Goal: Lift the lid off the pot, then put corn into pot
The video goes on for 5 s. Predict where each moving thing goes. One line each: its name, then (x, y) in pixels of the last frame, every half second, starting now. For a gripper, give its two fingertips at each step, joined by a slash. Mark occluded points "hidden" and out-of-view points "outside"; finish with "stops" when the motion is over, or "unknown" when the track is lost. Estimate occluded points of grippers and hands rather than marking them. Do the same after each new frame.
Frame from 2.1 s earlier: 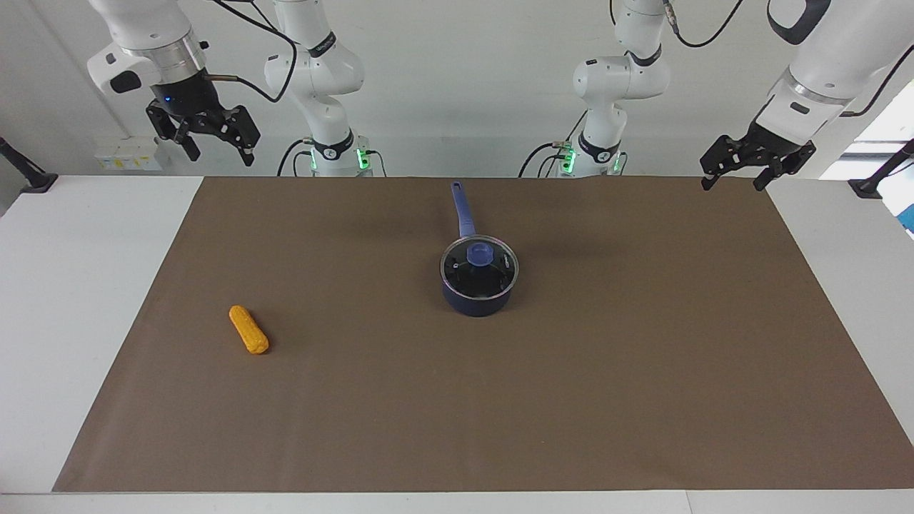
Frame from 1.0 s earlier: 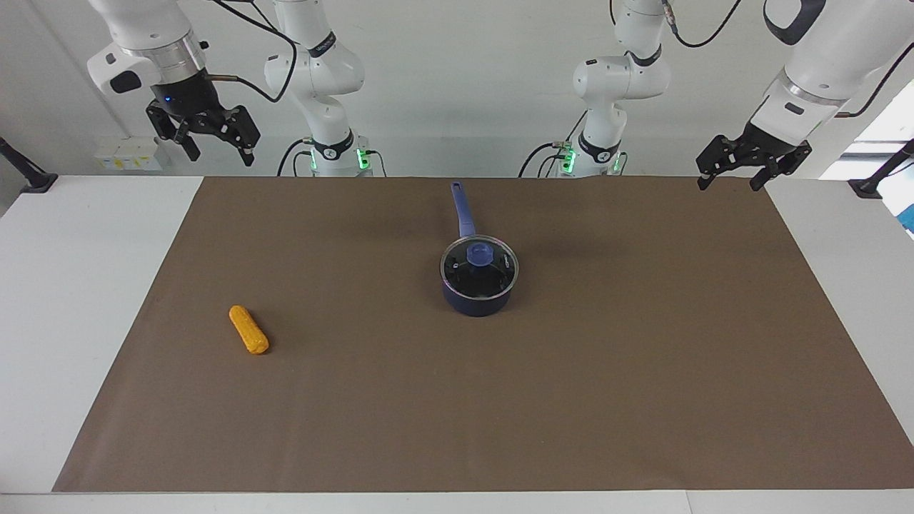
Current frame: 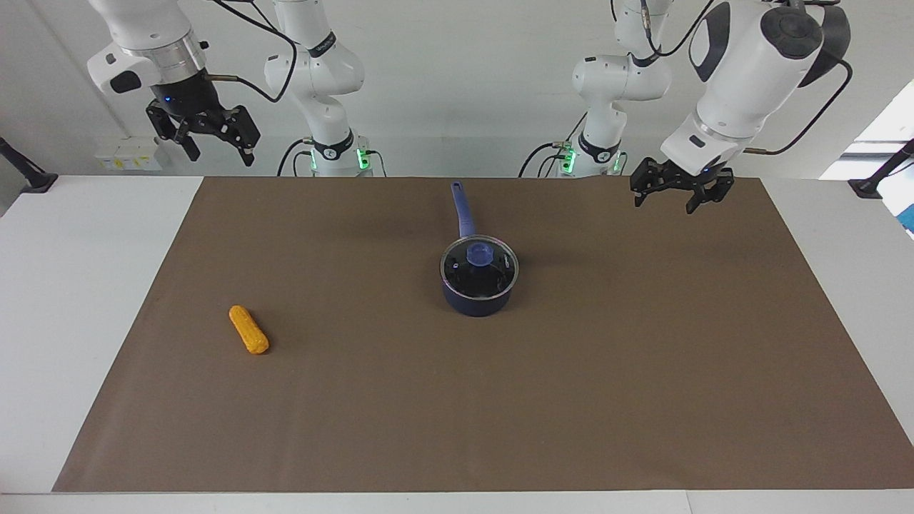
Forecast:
glass lid with blue knob: (478, 266) (478, 266) (478, 266) (478, 266) (478, 266) (480, 266) (482, 267) (484, 268) (511, 267) (572, 274) (621, 283)
robot's left gripper: (642, 203)/(690, 209) (593, 222)/(638, 232) (523, 235)/(566, 244) (476, 247)/(516, 253) (458, 251)/(498, 254) (459, 256)/(499, 258) (468, 259)/(492, 260) (469, 261)/(492, 262) (491, 257)/(515, 257) (559, 261)/(584, 263) (623, 270)/(649, 275)
robot's right gripper: (197, 157)/(248, 162) (197, 157)/(248, 162) (197, 157)/(248, 162) (197, 157)/(248, 162) (197, 157)/(248, 162) (197, 157)/(248, 162) (197, 157)/(248, 162) (199, 158)/(250, 162) (196, 203)/(248, 201) (194, 316)/(243, 299) (225, 353)/(263, 328)

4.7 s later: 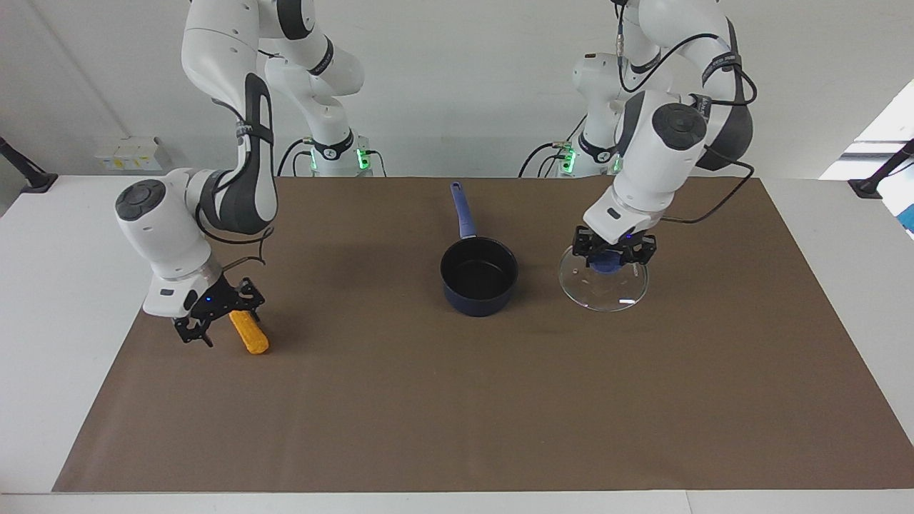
glass lid with blue knob: (603, 277) (638, 289) (667, 303) (677, 313) (692, 313) stops
yellow corn cob: (249, 330) (249, 330) (249, 331) (252, 330) (282, 304) (361, 268) (446, 249) (474, 264) (487, 274) stops
robot's left gripper: (589, 265)/(615, 269) (640, 274)/(665, 279) (655, 292)/(678, 298) (661, 308)/(683, 312) (684, 303)/(703, 307) (680, 306)/(717, 315) (700, 313)/(740, 322) (695, 320)/(738, 326) (687, 301)/(733, 300) (702, 257)/(750, 255) (701, 222)/(748, 219)
robot's right gripper: (212, 343)/(255, 320) (232, 349)/(267, 323) (230, 345)/(258, 323) (244, 343)/(259, 334) (275, 306)/(292, 300) (356, 267)/(374, 265) (436, 248)/(453, 247) (471, 265)/(486, 263) (475, 274)/(489, 271) stops

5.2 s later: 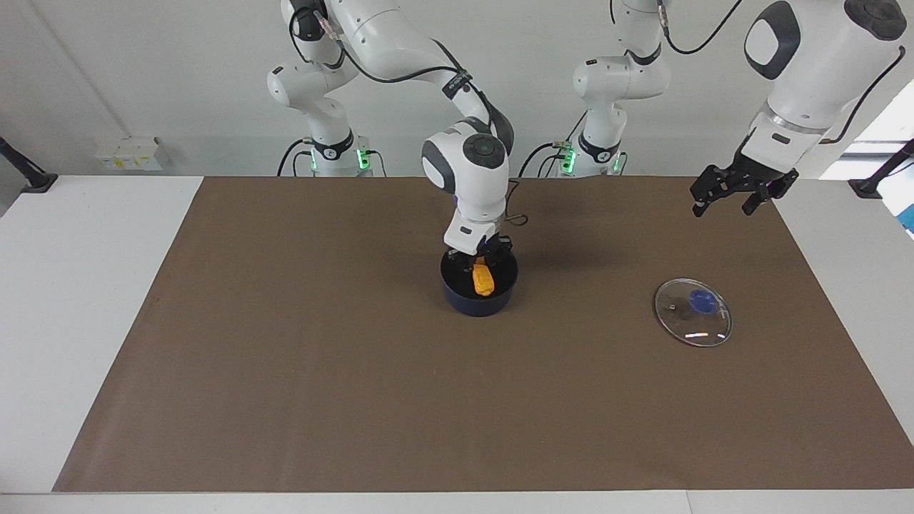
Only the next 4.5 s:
robot's right gripper: (470, 276)/(486, 273) (459, 275)/(496, 267) (421, 275)/(465, 268) (319, 275)/(368, 275) (229, 219)/(283, 221) (205, 175)/(258, 177) (208, 154)/(261, 155) (180, 157)/(232, 159) (181, 156)/(234, 157) (195, 158)/(249, 155)

